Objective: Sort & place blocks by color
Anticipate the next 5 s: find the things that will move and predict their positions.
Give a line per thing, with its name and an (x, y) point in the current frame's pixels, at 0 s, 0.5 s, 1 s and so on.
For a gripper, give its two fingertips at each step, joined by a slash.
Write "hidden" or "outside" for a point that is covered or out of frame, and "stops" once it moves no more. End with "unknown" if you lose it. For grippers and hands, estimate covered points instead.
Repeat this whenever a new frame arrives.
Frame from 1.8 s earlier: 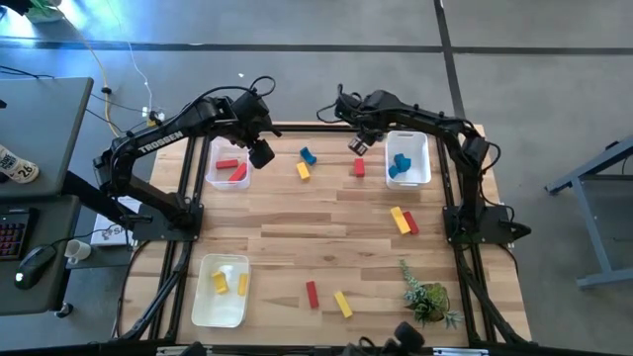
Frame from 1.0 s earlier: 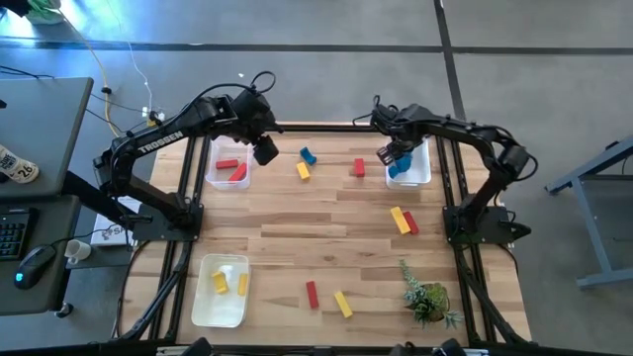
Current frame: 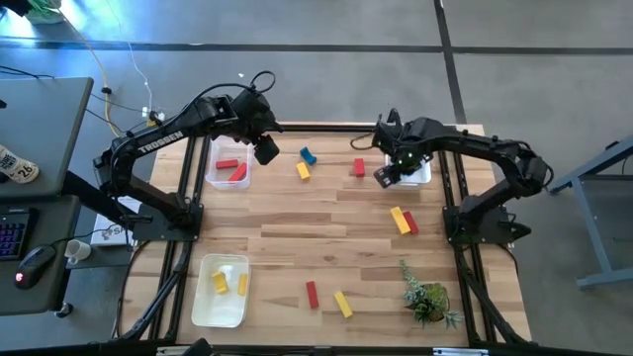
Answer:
long yellow block: (400, 220) (400, 220) (400, 220) (400, 220) (400, 220) (400, 220) (400, 220) (400, 220) (390, 215) (366, 195) (349, 152)
robot's left gripper: (265, 133)/(272, 143) (265, 133)/(272, 143) (266, 135)/(273, 145) (266, 134)/(273, 145) (266, 134)/(273, 145) (266, 134)/(273, 144) (266, 135)/(273, 144) (266, 135)/(273, 144) (266, 135)/(273, 144) (264, 134)/(274, 145) (282, 129)/(292, 141)
robot's right gripper: (392, 181)/(402, 175) (390, 193)/(400, 187) (390, 209)/(400, 202) (405, 208)/(415, 200) (406, 215)/(416, 208) (393, 215)/(402, 209) (392, 212)/(400, 206) (393, 216)/(400, 211) (381, 211)/(385, 208) (355, 190)/(359, 187) (341, 150)/(345, 146)

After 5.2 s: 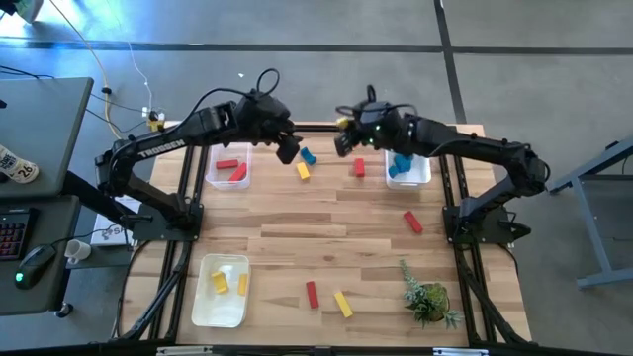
long yellow block: (344, 131) (332, 108) (325, 110) (317, 113) (313, 114) (308, 120) (302, 133) hidden hidden (227, 281) (227, 285)
robot's left gripper: (292, 127)/(302, 139) (305, 123)/(315, 136) (312, 117)/(322, 131) (314, 111)/(324, 125) (320, 117)/(326, 126) (322, 123)/(323, 125) (301, 147)/(301, 148) (253, 201)/(253, 203) (233, 247)/(233, 249) (228, 284)/(228, 286) (220, 283)/(220, 287)
robot's right gripper: (338, 128)/(343, 124) (330, 101)/(335, 98) (322, 106)/(326, 103) (315, 110)/(319, 106) (312, 113)/(316, 109) (312, 115)/(316, 111) (313, 119)/(318, 114) (317, 114)/(322, 108) (321, 107)/(326, 102) (321, 108)/(326, 103) (323, 112)/(328, 107)

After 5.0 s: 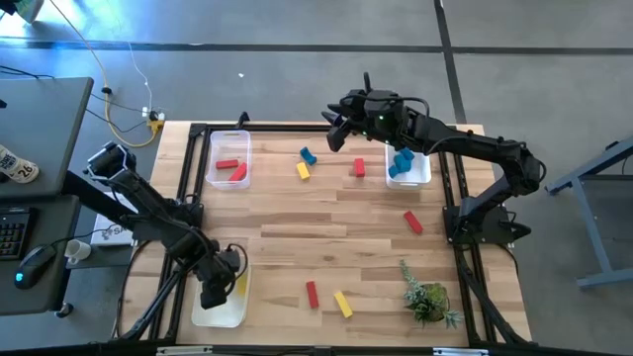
short red block: (359, 167) (359, 167) (359, 167) (359, 167) (359, 167) (359, 167) (359, 167) (359, 167) (359, 167) (352, 166) (338, 165)
robot's left gripper: (220, 283)/(220, 288) (218, 281)/(219, 291) (219, 279)/(219, 288) (244, 233)/(246, 241) (250, 197)/(255, 204) (250, 185)/(255, 192) (249, 179)/(254, 185) (249, 175)/(255, 181) (249, 174)/(255, 181) (248, 171)/(254, 178) (251, 166)/(257, 172)
robot's right gripper: (323, 113)/(328, 107) (323, 113)/(328, 107) (323, 112)/(328, 107) (326, 108)/(331, 102) (329, 144)/(333, 138) (331, 159)/(340, 153) (337, 159)/(348, 155) (347, 160)/(359, 158) (354, 167)/(366, 164) (355, 169)/(362, 167) (347, 172)/(352, 170)

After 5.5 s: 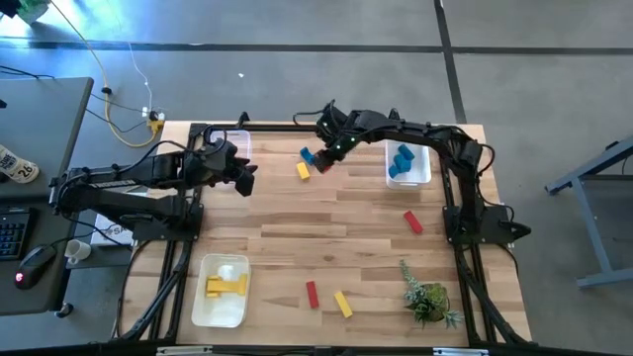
short red block: (324, 163) (297, 152) (284, 164) (284, 165) (284, 165) (278, 165) (254, 158) hidden (226, 170) stops
robot's left gripper: (251, 161)/(257, 167) (262, 160)/(268, 172) (273, 159)/(277, 172) (283, 155)/(286, 169) (282, 155)/(285, 163) (279, 160)/(280, 166) (248, 148)/(252, 152) (227, 151)/(232, 155) (227, 160)/(233, 163) (225, 160)/(234, 165) (227, 154)/(237, 160)
robot's right gripper: (319, 165)/(323, 162) (298, 155)/(299, 150) (286, 167)/(285, 161) (287, 169)/(285, 163) (286, 169)/(285, 163) (286, 164)/(286, 150) (287, 161)/(289, 144) (287, 161)/(289, 144) (299, 164)/(304, 149) (304, 163)/(309, 148) (305, 143)/(313, 130)

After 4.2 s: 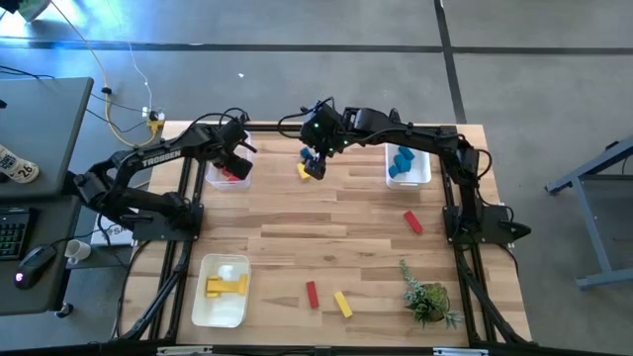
robot's left gripper: (226, 161)/(232, 164) (224, 159)/(235, 165) (232, 142)/(242, 148) (236, 127)/(248, 133) stops
robot's right gripper: (303, 164)/(309, 149) (305, 155)/(312, 141) (303, 136)/(313, 124) (302, 141)/(311, 130) (304, 158)/(313, 148) (308, 161)/(318, 151) (312, 166)/(319, 155) (315, 162)/(319, 156) (316, 162)/(320, 158) (328, 168)/(332, 164) (334, 168)/(337, 165)

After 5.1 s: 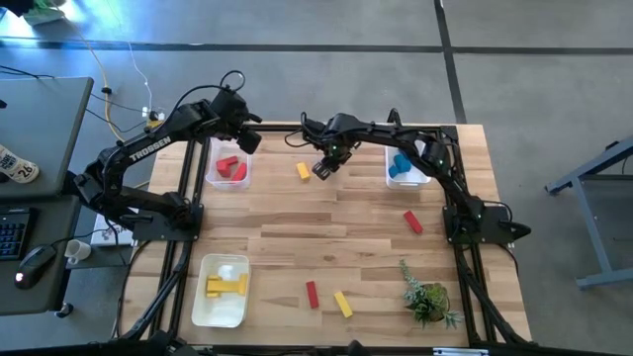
blue block: hidden hidden hidden (404, 167) (407, 174) (409, 179) hidden hidden hidden hidden (409, 179)
robot's right gripper: (334, 168)/(338, 165) (351, 156)/(355, 152) (375, 147)/(380, 143) (399, 162)/(404, 160) (397, 160)/(408, 158) (379, 170)/(391, 169) (362, 204)/(374, 202) (375, 218)/(387, 215) (399, 215)/(410, 208) (409, 221)/(420, 215) (413, 229)/(424, 224)

